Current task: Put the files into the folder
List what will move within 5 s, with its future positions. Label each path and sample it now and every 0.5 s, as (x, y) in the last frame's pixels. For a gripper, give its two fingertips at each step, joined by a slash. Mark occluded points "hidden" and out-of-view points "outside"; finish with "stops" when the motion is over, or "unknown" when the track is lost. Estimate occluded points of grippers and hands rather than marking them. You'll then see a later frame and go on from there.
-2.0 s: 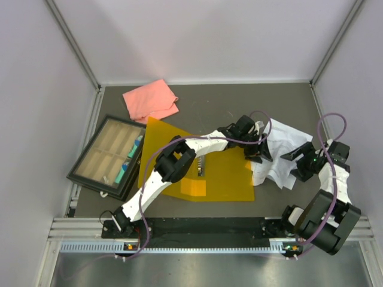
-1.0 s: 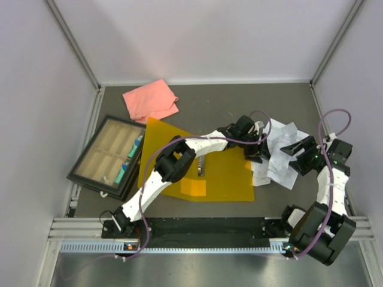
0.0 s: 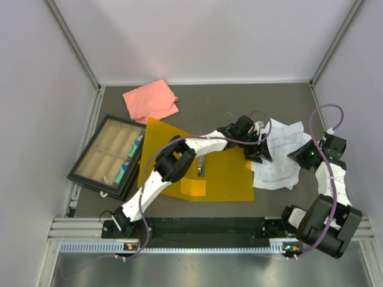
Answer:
white printed form sheet: (278, 155) (287, 147) (237, 145) (202, 162) (223, 175) (226, 171) (224, 169) (222, 167) (223, 166) stops
robot's left gripper: (261, 162)/(270, 160) (251, 154)/(264, 154) (198, 159)/(212, 163) (180, 161)/(196, 163) (186, 169)/(203, 171) (191, 171)/(207, 172) (193, 171)/(209, 172) (195, 172)/(211, 173) (196, 172)/(212, 173) (228, 159)/(243, 162) (259, 150)/(274, 156)
robot's right gripper: (289, 155)/(290, 157) (292, 139)/(292, 139) (214, 151)/(214, 151) (220, 153)/(220, 153) (237, 173)/(237, 173) (240, 169)/(240, 169) (237, 168)/(237, 168) (235, 163)/(236, 163) (229, 161)/(241, 163) (269, 140)/(286, 151) (296, 143)/(310, 160)

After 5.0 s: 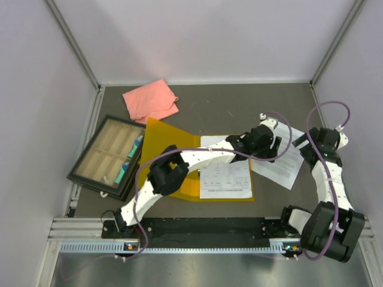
white text sheet: (281, 154) (281, 152) (279, 149) (278, 146) (279, 146) (282, 146) (283, 146) (283, 147) (287, 147) (260, 134) (220, 159)
robot's left gripper: (261, 150)/(276, 156) (262, 152)/(276, 155) (263, 152)/(277, 153) (264, 152)/(277, 153) (264, 152)/(277, 153) (264, 152)/(277, 152) (264, 152)/(277, 152) (264, 152)/(276, 152) (261, 152)/(275, 154) (216, 143)/(233, 147) (179, 147)/(198, 150)
robot's right gripper: (297, 144)/(310, 160) (292, 151)/(304, 168) (289, 143)/(301, 159) (279, 145)/(289, 160) (276, 142)/(281, 158) (277, 139)/(282, 154) (280, 148)/(286, 161) (287, 157)/(289, 161) (297, 155)/(297, 155) (256, 132)/(256, 132) (226, 157)/(226, 157)

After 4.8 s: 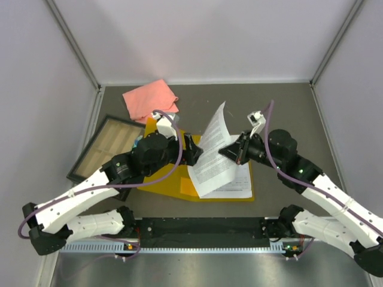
white text sheet: (214, 154) (227, 165) (230, 167) (228, 164) (225, 165) (223, 167) (224, 167) stops
robot's left gripper: (184, 147)/(202, 150) (188, 154)/(206, 158) (193, 155)/(211, 158) (195, 156)/(212, 159) (195, 156)/(213, 160) (196, 156)/(213, 160) (196, 157)/(214, 161) (198, 153)/(216, 156) (195, 148)/(205, 149) (191, 150)/(202, 150) (196, 149)/(204, 149)
robot's right gripper: (219, 150)/(219, 150) (244, 169)/(244, 169) (242, 171)/(242, 171) (240, 168)/(240, 168) (237, 166)/(237, 166) (232, 169)/(232, 169) (233, 169)/(245, 172) (236, 132)/(258, 135) (230, 141)/(232, 141) (219, 154)/(219, 154) (221, 149)/(221, 149)

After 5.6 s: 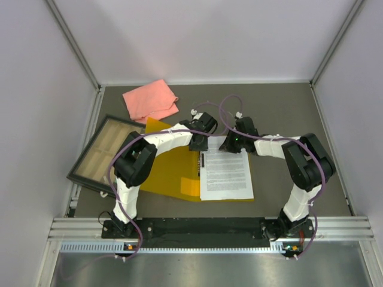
white text sheet: (226, 167) (226, 167) (228, 167) (233, 164) (234, 159) (234, 158) stops
yellow folder: (196, 164) (196, 164) (201, 168) (208, 173) (215, 175) (216, 176) (215, 176) (214, 176) (214, 176) (214, 176) (213, 182)
robot's left gripper: (196, 150)/(202, 150) (199, 149)/(200, 149) (200, 152)/(201, 152) (204, 161)/(204, 161) (211, 163)/(212, 164) (220, 162)/(224, 163) (218, 161)/(232, 165) (200, 157)/(219, 159) (168, 186)/(181, 180) (200, 164)/(205, 164) (200, 181)/(200, 181)
robot's right gripper: (220, 149)/(220, 149) (219, 148)/(219, 148) (218, 148)/(218, 148) (217, 148)/(217, 148) (216, 148)/(216, 148) (215, 148)/(215, 148) (215, 148)/(215, 148) (213, 147)/(213, 147) stops

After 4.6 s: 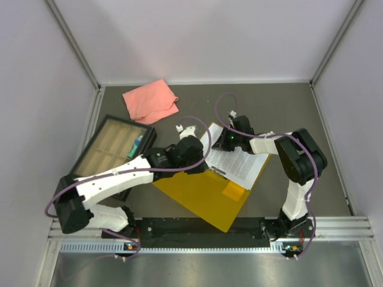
white text sheet: (230, 157) (231, 157) (231, 154) (231, 155) (231, 156) (230, 157) (230, 157) (230, 157) (230, 156) (229, 152) (228, 148)
yellow folder: (214, 176) (212, 184) (212, 184) (211, 184) (211, 183) (211, 182) (211, 181) (211, 181) (211, 181) (209, 175) (207, 170)
robot's left gripper: (204, 167)/(207, 167) (198, 184)/(198, 184) (200, 184)/(200, 184) (203, 182)/(203, 182) (201, 165)/(203, 164) (205, 167)/(206, 167) (206, 167)/(207, 167) (207, 166)/(208, 166) (208, 166)/(209, 166) (209, 159)/(210, 158) (210, 154)/(212, 154)
robot's right gripper: (212, 148)/(212, 148) (210, 149)/(210, 149) (208, 151)/(212, 151) (213, 157)/(224, 159) (220, 166)/(227, 168) (216, 167)/(221, 169) (215, 168)/(219, 169) (215, 170)/(217, 171) (215, 169)/(215, 169) (216, 167)/(216, 167) (216, 163)/(216, 163)

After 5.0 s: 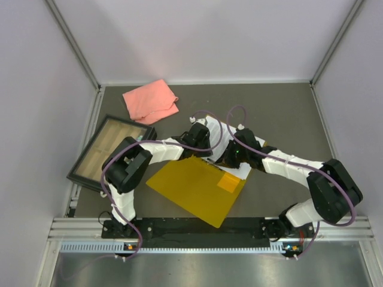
white text sheet: (228, 148) (225, 146) (224, 145) (223, 145) (221, 144) (218, 144) (218, 143) (219, 143) (223, 143) stops
yellow folder: (207, 170) (206, 169) (205, 168) (205, 168) (206, 168) (206, 167) (206, 167) (206, 167) (204, 164) (202, 163) (201, 162)
robot's left gripper: (210, 154)/(212, 154) (206, 157)/(210, 157) (201, 158)/(206, 157) (200, 158)/(203, 157) (203, 158)/(205, 157) (199, 159)/(201, 158) (196, 162)/(199, 160) (199, 161)/(200, 160) (200, 157)/(200, 157) stops

